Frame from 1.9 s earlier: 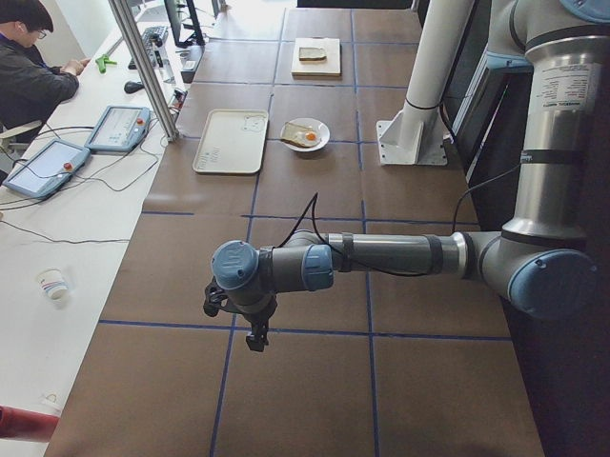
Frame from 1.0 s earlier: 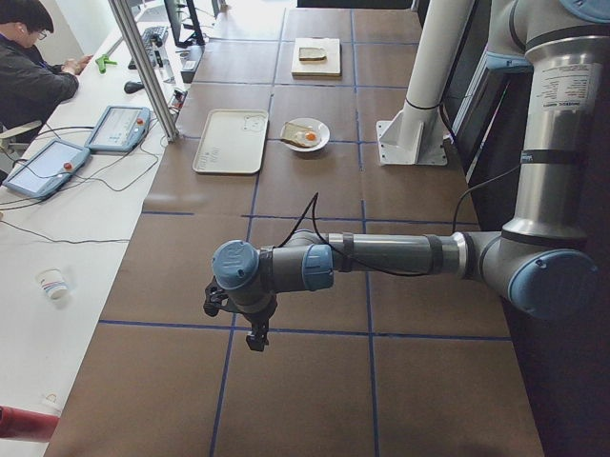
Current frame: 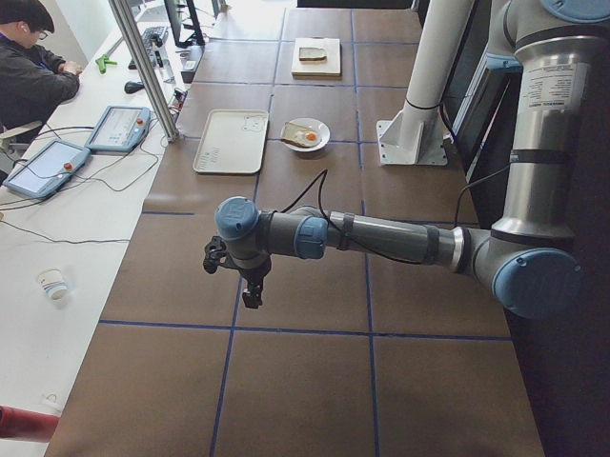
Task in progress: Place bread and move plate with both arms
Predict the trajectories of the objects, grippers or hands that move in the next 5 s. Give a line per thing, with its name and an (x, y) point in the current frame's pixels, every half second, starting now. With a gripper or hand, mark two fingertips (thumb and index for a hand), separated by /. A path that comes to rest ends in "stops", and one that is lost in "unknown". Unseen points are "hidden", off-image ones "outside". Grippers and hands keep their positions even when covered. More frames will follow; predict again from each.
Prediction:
plain bread slice: (312, 54) (312, 54) (312, 54) (312, 54) (312, 54) (312, 54) (311, 54) (309, 55) (302, 66) (295, 77) (291, 90)
person's left hand in image: (73, 67)/(79, 70) (73, 66)/(79, 70) (73, 66)/(79, 70) (74, 65)/(78, 67) (74, 63)/(76, 62) (74, 61)/(74, 56) (74, 60)/(72, 53) (73, 59)/(69, 52) (72, 60)/(66, 53) stops
robot's left gripper: (259, 303)/(267, 272) (265, 274)/(270, 246) (274, 252)/(276, 226) (278, 234)/(278, 208) (278, 229)/(279, 204) (278, 229)/(279, 204) (279, 229)/(280, 204) stops
robot's right gripper: (303, 7)/outside (300, 17)/(301, 10) (306, 40)/(309, 34) (310, 54)/(313, 47) (311, 54)/(313, 48) (312, 54)/(313, 50) (312, 53)/(312, 52) (310, 51)/(310, 51) (301, 45)/(301, 45) (287, 51)/(287, 51) (296, 92)/(296, 92)

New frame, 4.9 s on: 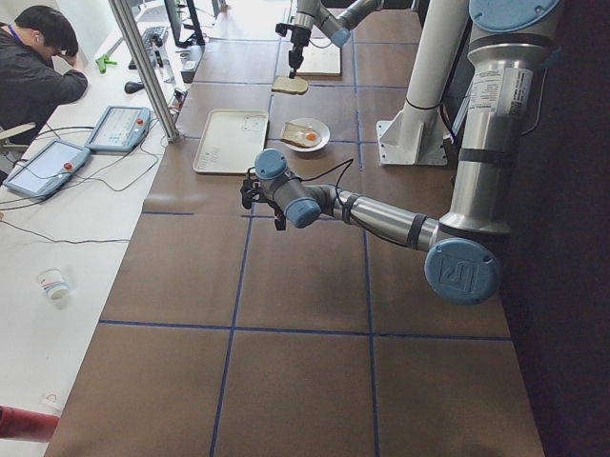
plain bread slice: (290, 86) (295, 102) (299, 119) (303, 132) stops
person's left hand in image: (71, 61)/(63, 54) (72, 61)/(65, 54) (73, 61)/(68, 54) (74, 61)/(70, 54) (74, 62)/(72, 55) stops
robot's left gripper: (283, 227)/(283, 203) (283, 228)/(284, 203) (284, 228)/(284, 203) (283, 214)/(283, 190) (285, 180)/(285, 157) (296, 166)/(294, 144) (305, 160)/(303, 148) (307, 157)/(306, 149) (310, 154)/(309, 147) (312, 153)/(311, 147) (312, 149)/(311, 146)
robot's right gripper: (291, 79)/(291, 79) (304, 115)/(305, 115) (306, 126)/(307, 126) (297, 117)/(302, 116) (280, 83)/(287, 81) (287, 61)/(289, 52) (292, 52)/(291, 41) stops

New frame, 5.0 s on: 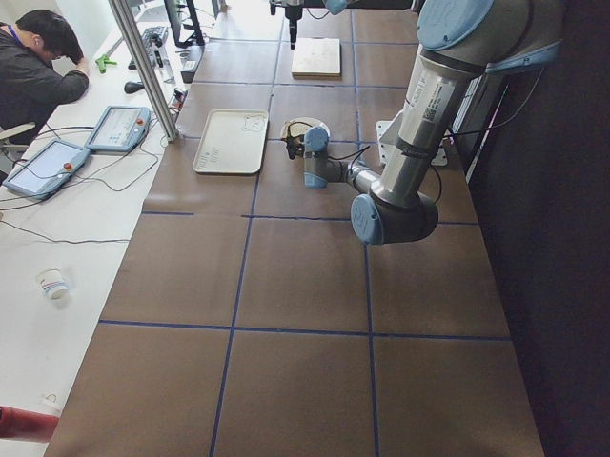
plain bread slice: (303, 131) (284, 124) (265, 116) (247, 113) (234, 124) (232, 128) (230, 133) stops
round white plate: (305, 134) (287, 126) (270, 118) (253, 114) (238, 127) (234, 132) (231, 137) stops
bread slice with fried egg: (300, 135) (282, 128) (265, 121) (247, 119) (233, 130) (230, 134) (227, 138) hidden hidden (226, 140) (226, 140)
robot's left gripper: (312, 149)/(311, 146) (305, 136)/(305, 135) (287, 126)/(287, 125) (266, 122)/(265, 122) (251, 136)/(250, 135) (245, 140)/(244, 139) (248, 159)/(241, 146) (233, 174)/(223, 152) (212, 210)/(207, 182) (179, 265)/(185, 234) (192, 320)/(205, 288)
robot's right gripper: (294, 51)/(293, 40) (292, 48)/(292, 38) (296, 40)/(295, 29) (298, 22)/(293, 12) (303, 18)/(299, 9) (304, 18)/(301, 9) stops

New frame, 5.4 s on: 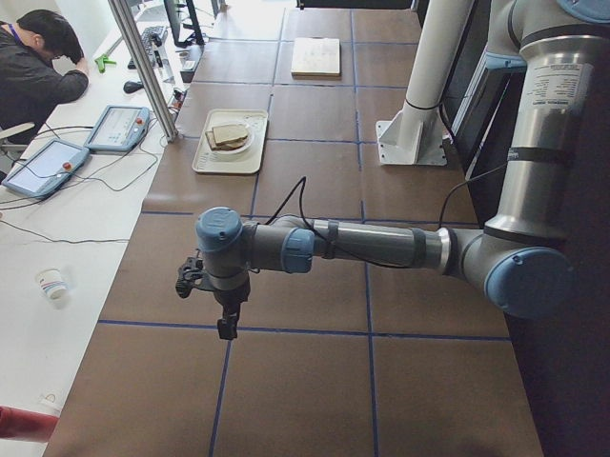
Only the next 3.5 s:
person's left hand in image: (76, 64)/(75, 57) (77, 63)/(76, 56) (79, 62)/(78, 55) (81, 61)/(80, 54) (83, 61)/(83, 54) (85, 62)/(89, 57) stops
robot's left gripper: (245, 337)/(254, 304) (286, 335)/(289, 300) stops
robot's right gripper: (305, 13)/(303, 5) (305, 12)/(304, 5) (306, 12)/(306, 4) (309, 8)/(310, 1) (312, 4)/outside stops

